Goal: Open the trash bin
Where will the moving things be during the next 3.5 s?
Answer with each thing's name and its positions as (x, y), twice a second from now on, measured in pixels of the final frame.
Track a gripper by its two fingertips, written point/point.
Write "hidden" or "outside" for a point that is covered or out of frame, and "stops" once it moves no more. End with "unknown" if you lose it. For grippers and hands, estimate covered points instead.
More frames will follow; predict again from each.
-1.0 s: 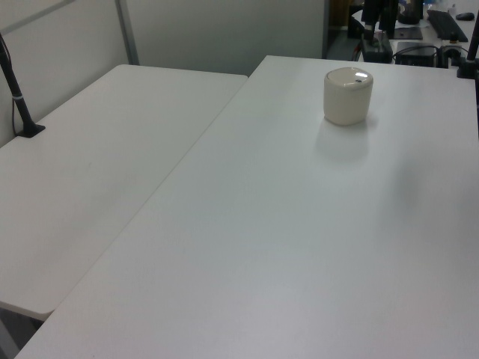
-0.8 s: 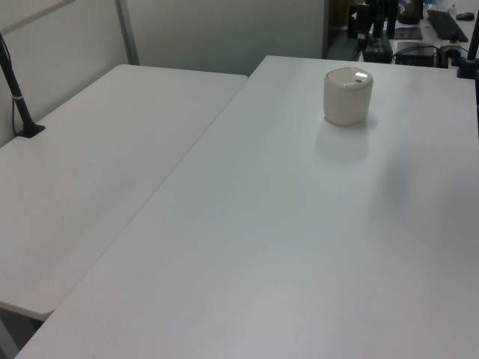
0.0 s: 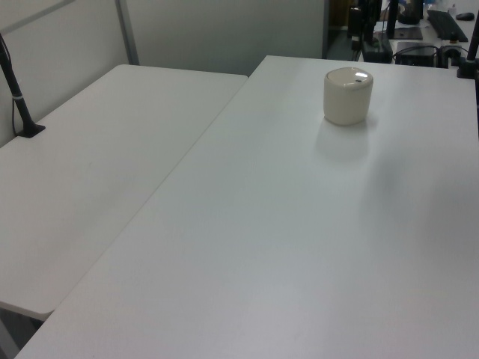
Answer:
small cream trash bin with lid: (348, 96) (348, 96) (348, 96) (348, 96) (347, 96) (346, 94) (345, 88) (345, 86)
gripper: (367, 41)/(356, 50) (365, 48)/(365, 48) (360, 46)/(360, 46) (360, 58)/(360, 58) (354, 79)/(354, 79) (350, 78)/(350, 78) (362, 37)/(359, 38) (358, 48)/(351, 59)

